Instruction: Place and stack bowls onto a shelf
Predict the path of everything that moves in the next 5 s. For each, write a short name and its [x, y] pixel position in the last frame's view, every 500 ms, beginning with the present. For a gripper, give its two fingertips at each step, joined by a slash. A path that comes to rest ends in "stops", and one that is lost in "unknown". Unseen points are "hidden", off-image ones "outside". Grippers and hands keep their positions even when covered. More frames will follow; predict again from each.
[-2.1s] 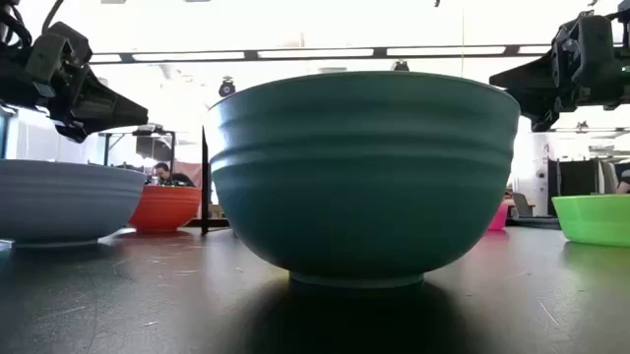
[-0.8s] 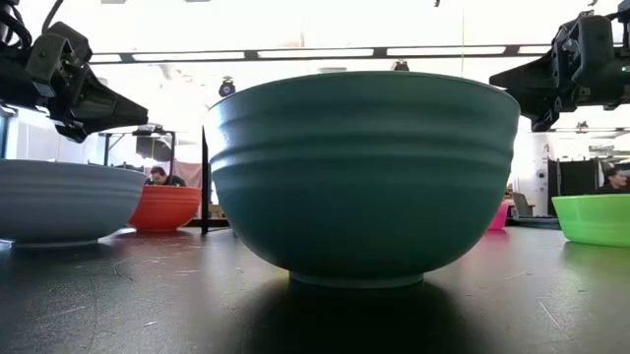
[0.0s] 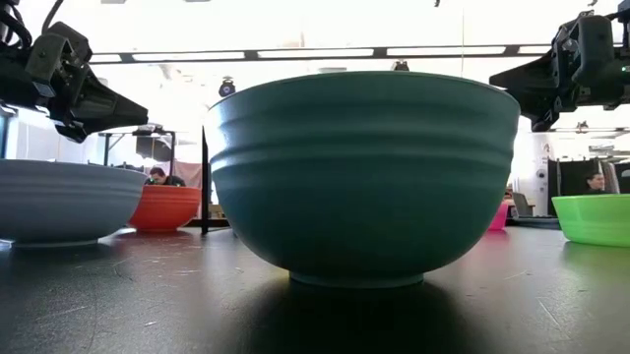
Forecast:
right gripper: [489, 80]/[490, 91] [489, 80]/[490, 91] [489, 80]/[490, 91] [489, 80]/[490, 92] [489, 79]/[490, 94] [489, 77]/[490, 101] [490, 86]/[493, 105] [495, 87]/[500, 101] [494, 88]/[504, 96] [493, 84]/[509, 84] [494, 98]/[511, 97]

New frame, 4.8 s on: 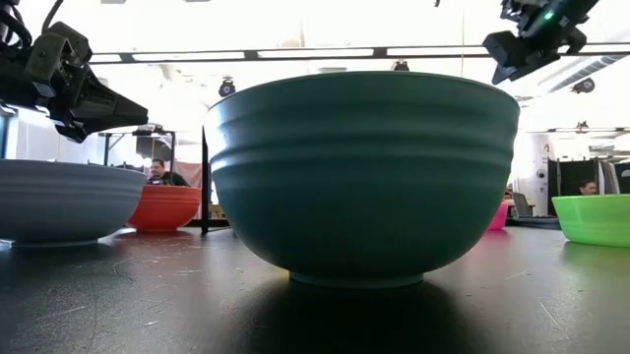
pink bowl: [486, 216] [486, 216] [486, 216] [486, 216] [486, 216] [486, 216] [486, 216] [497, 201] [507, 185] [504, 154] [456, 105]
right gripper: [493, 83]/[510, 80] [495, 122]/[512, 123] [492, 151]/[509, 154] [486, 173]/[505, 176] [478, 199]/[496, 202] [475, 210]/[492, 212] [487, 218]/[493, 219] [492, 198]/[498, 199] [497, 177]/[502, 179] [486, 145]/[491, 147] [439, 96]/[444, 100]

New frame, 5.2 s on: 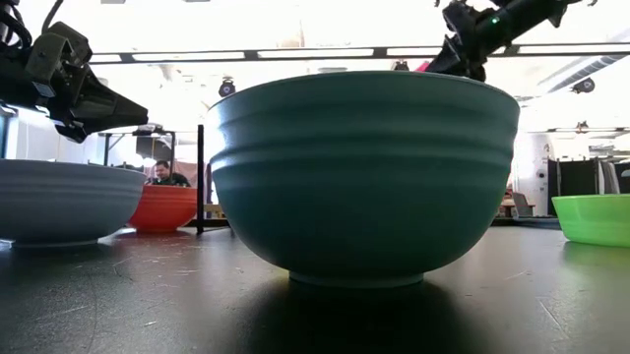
right gripper: [417, 78]/[422, 82] [396, 102]/[401, 106] [389, 112]/[393, 116] [381, 122]/[386, 125] [374, 132]/[379, 135] [383, 164]/[387, 166] [376, 194]/[382, 194] [372, 194]/[382, 195] [371, 178]/[383, 179] [371, 163]/[383, 164] [362, 149]/[376, 150]

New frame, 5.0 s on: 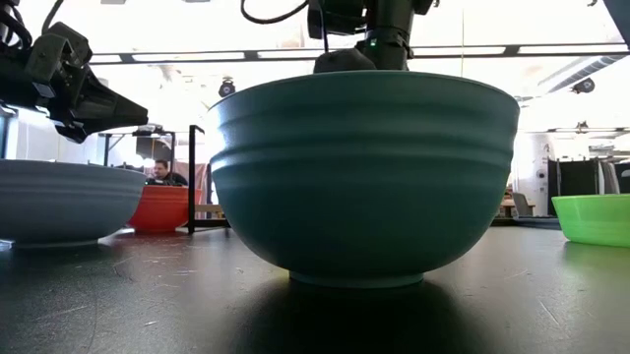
right gripper: [362, 149]/[376, 150] [354, 185]/[368, 186] [350, 201]/[364, 202] [350, 148]/[364, 149] [354, 117]/[368, 118] [361, 125]/[375, 127] [369, 153]/[382, 154] [374, 171]/[387, 173] [373, 170]/[385, 172] [367, 143]/[381, 145] [361, 117]/[378, 119]

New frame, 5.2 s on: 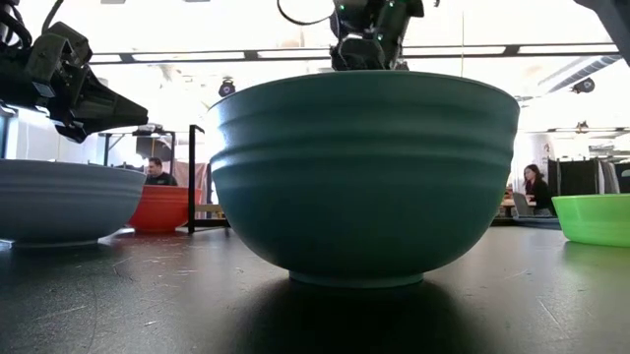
lime green bowl: [608, 219] [608, 219] [608, 219] [608, 219] [598, 218] [588, 216] hidden [360, 92] hidden hidden hidden
right gripper: [358, 106]/[376, 108] [409, 134]/[433, 134] [502, 162]/[526, 160] [572, 212]/[591, 209] [581, 224]/[592, 220] [581, 228]/[585, 223] [454, 133]/[459, 130] [386, 103]/[391, 102] [385, 127]/[390, 127] [387, 149]/[392, 150] [389, 161]/[397, 162]

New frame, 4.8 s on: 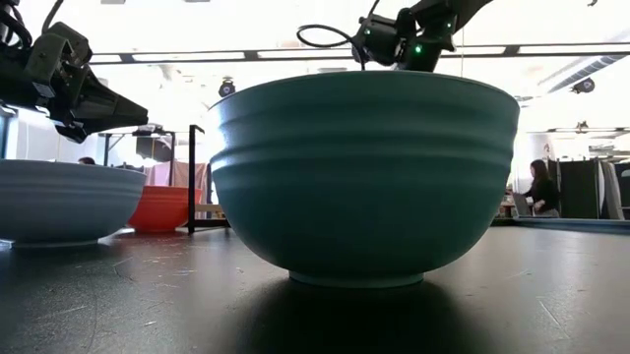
left gripper: [148, 111]/[148, 120] [148, 111]/[148, 120] [148, 111]/[148, 120] [148, 111]/[148, 120] [150, 101]/[149, 113] [153, 82]/[151, 96] [162, 79]/[163, 97] [134, 78]/[127, 85] outside outside outside
right gripper: [390, 159]/[395, 160] [387, 163]/[400, 164] [381, 142]/[396, 144] [376, 105]/[392, 106] [395, 92]/[411, 88] [421, 87]/[435, 80] [427, 86]/[440, 78] [427, 86]/[440, 78] [428, 87]/[442, 79] [434, 94]/[448, 85] [448, 122]/[462, 112]

